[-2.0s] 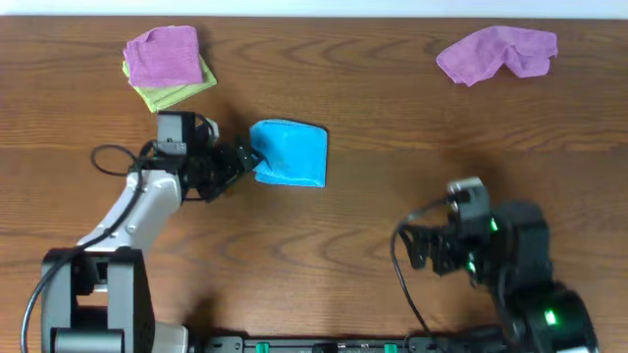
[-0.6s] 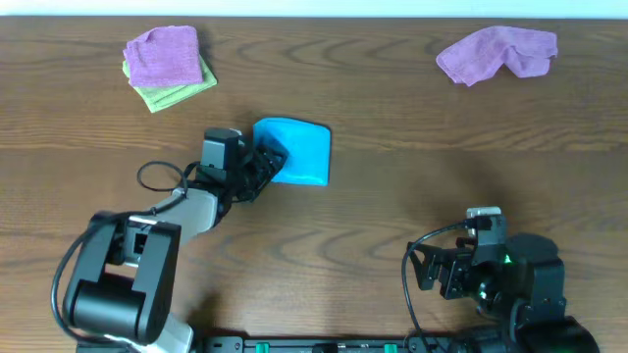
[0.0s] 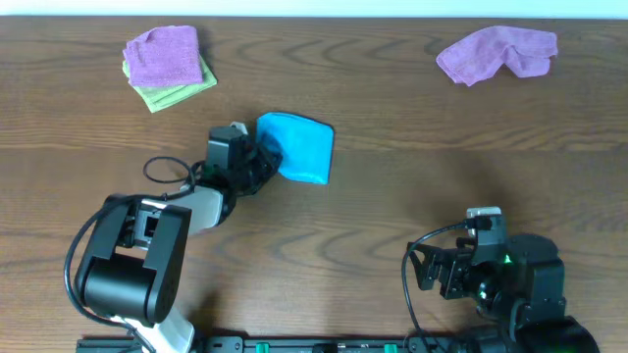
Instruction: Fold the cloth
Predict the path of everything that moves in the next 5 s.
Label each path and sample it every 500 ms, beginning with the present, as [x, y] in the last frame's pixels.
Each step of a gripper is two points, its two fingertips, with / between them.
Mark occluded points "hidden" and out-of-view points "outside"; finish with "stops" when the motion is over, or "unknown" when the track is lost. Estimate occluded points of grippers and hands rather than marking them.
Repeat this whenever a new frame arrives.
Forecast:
folded blue cloth: [295, 147] [273, 83] [220, 30] [198, 21] [183, 26] [173, 39] [167, 45] stops
robot's left gripper: [279, 158]/[279, 157] [271, 74]/[271, 74] [205, 11]/[205, 10] outside [166, 20]/[167, 19] [160, 40]/[160, 39] [148, 57]/[148, 56] [141, 68]/[151, 60] [126, 76]/[154, 56] [104, 70]/[143, 44] [145, 94]/[191, 73]

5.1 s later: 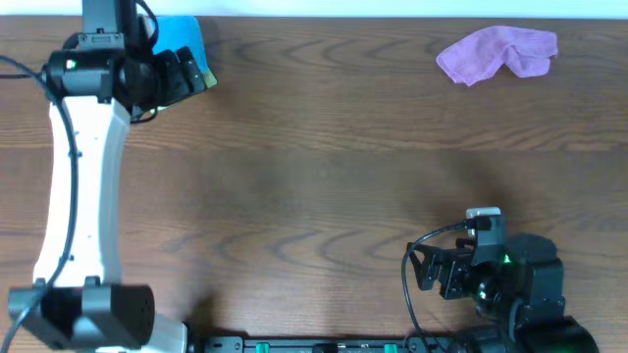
robot's left gripper: [152, 98]/[200, 78] [167, 135]/[221, 121] [169, 176]/[222, 171] [155, 217]/[209, 222] [158, 231]/[209, 234] [153, 239]/[203, 238] stops
robot's right gripper: [409, 247]/[454, 243] [409, 246]/[454, 243] [409, 247]/[454, 243] [409, 247]/[454, 243] [409, 247]/[454, 243] [409, 247]/[454, 243] [409, 247]/[454, 243] [410, 246]/[455, 243] [433, 238]/[485, 234] [441, 240]/[492, 239] [440, 242]/[491, 240]

